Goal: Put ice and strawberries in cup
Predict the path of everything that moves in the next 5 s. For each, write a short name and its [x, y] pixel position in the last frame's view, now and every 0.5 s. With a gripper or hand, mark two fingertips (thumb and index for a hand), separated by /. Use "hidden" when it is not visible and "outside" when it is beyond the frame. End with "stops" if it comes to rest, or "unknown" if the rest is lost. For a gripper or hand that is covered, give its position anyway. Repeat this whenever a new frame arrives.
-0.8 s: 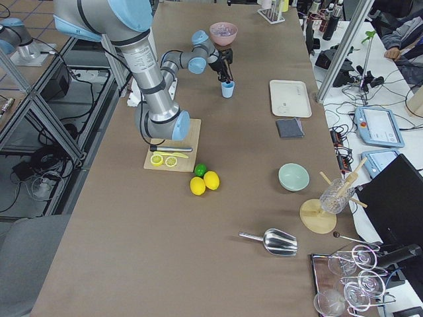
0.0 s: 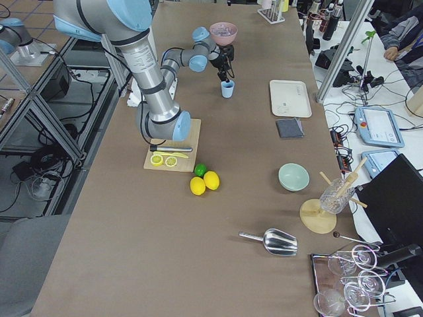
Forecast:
seated person's hand: [389, 51]/[385, 55] [389, 50]/[385, 55] [397, 45]/[393, 51] [404, 39]/[402, 45] [409, 33]/[409, 38] [414, 27]/[417, 30] [411, 28]/[414, 31] [401, 36]/[400, 41] [393, 43]/[390, 49] stops
robot's left gripper: [234, 4]/[229, 7] [234, 4]/[229, 7] outside/[233, 3] outside/[235, 2] outside/[235, 1] outside/[235, 1] outside/[233, 2] outside/[233, 3] stops
robot's right gripper: [229, 71]/[229, 83] [233, 81]/[231, 91] [243, 97]/[243, 109] [250, 136]/[254, 151] [235, 191]/[238, 213] [220, 227]/[220, 251] [218, 215]/[216, 239] [211, 212]/[208, 235] [210, 212]/[207, 235] [211, 211]/[207, 234] [213, 207]/[209, 230]

